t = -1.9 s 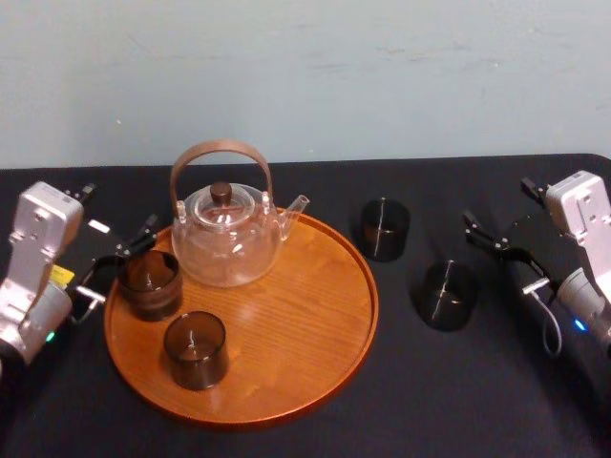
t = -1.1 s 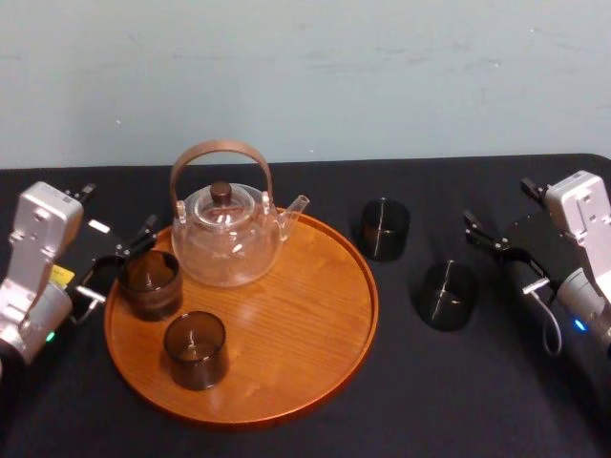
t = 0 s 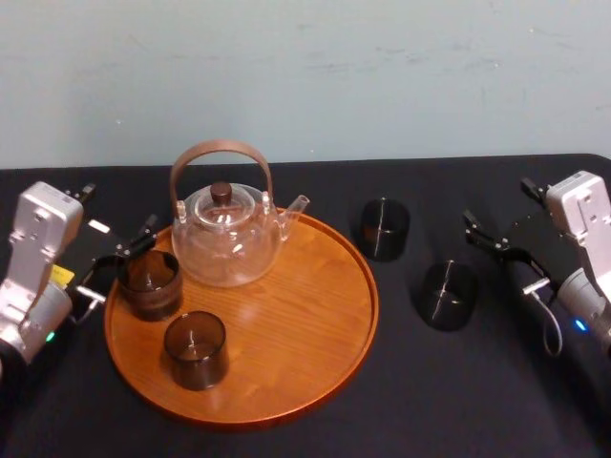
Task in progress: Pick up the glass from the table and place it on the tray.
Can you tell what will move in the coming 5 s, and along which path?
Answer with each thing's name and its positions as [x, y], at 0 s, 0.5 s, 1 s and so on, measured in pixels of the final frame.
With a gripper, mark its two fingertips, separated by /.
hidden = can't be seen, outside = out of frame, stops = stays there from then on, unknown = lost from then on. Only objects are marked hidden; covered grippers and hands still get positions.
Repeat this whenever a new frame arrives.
robot's right gripper: [470, 210]/[524, 182] [483, 217]/[537, 189] [496, 237]/[550, 208] [489, 288]/[539, 257] [475, 321]/[519, 287] [457, 321]/[500, 287] [445, 312]/[487, 280] [436, 299]/[479, 269] [428, 296]/[469, 265] stops

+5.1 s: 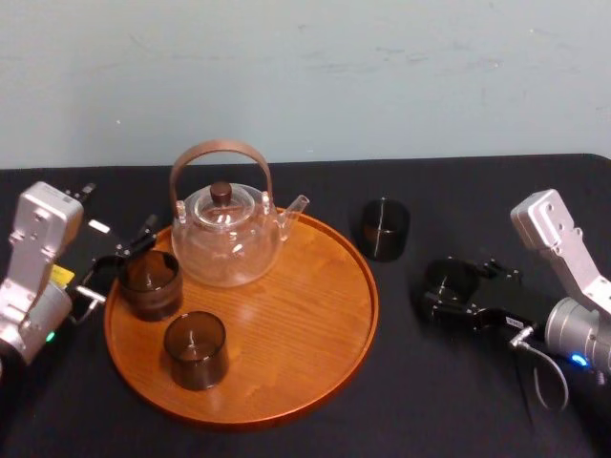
smoky brown glass cup: [449, 292] [448, 278] [416, 266] [357, 286] [318, 316] [303, 338] stops
robot's right gripper: [430, 293]/[468, 266] [428, 280]/[465, 249] [399, 272]/[434, 236] [337, 294]/[368, 253] [294, 324]/[322, 281] [285, 350]/[312, 307] [285, 349]/[312, 308] [286, 349]/[313, 307] [285, 351]/[315, 305] [297, 354]/[325, 307] [342, 355]/[370, 307]

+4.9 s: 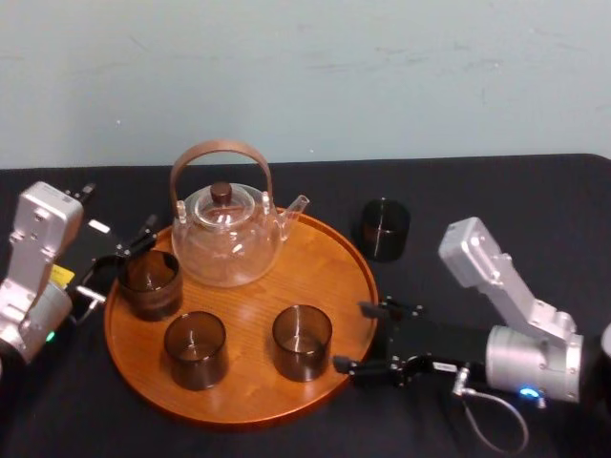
robot's right gripper: [332, 356]/[360, 309] [385, 329]/[418, 285] [419, 265]/[463, 238] [416, 247]/[462, 225] [397, 229]/[442, 206] [378, 224]/[421, 200] [369, 222]/[412, 198] [364, 224]/[406, 201] [364, 228]/[406, 205] stops

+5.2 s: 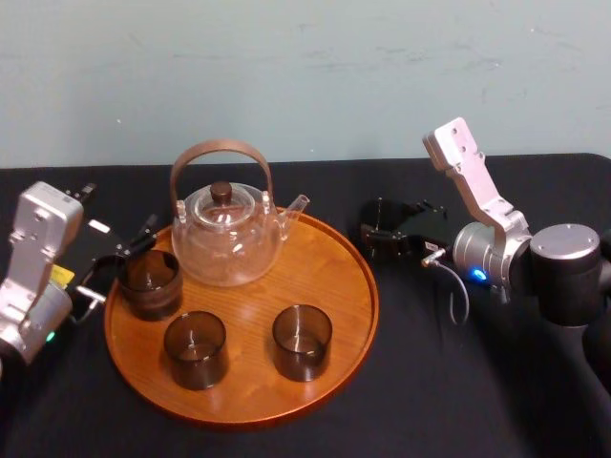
smoky brown glass cup: [382, 230] [377, 225] [371, 218] [365, 211] [333, 224] [321, 239] [322, 255] [326, 265] stops
robot's right gripper: [367, 226]/[404, 206] [366, 225]/[403, 204] [378, 202]/[416, 180] [365, 204]/[401, 175] [319, 227]/[350, 192] [309, 241]/[340, 208] [310, 257]/[339, 224] [313, 268]/[343, 236] [313, 272]/[343, 239] stops

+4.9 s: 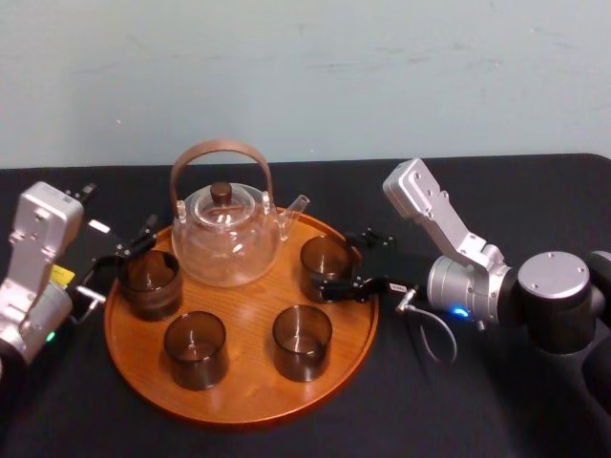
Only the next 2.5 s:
robot's right gripper: [313, 274]/[346, 238] [323, 278]/[356, 240] [357, 284]/[389, 242] [407, 234]/[450, 200] [446, 209]/[499, 190] [447, 222]/[500, 206]

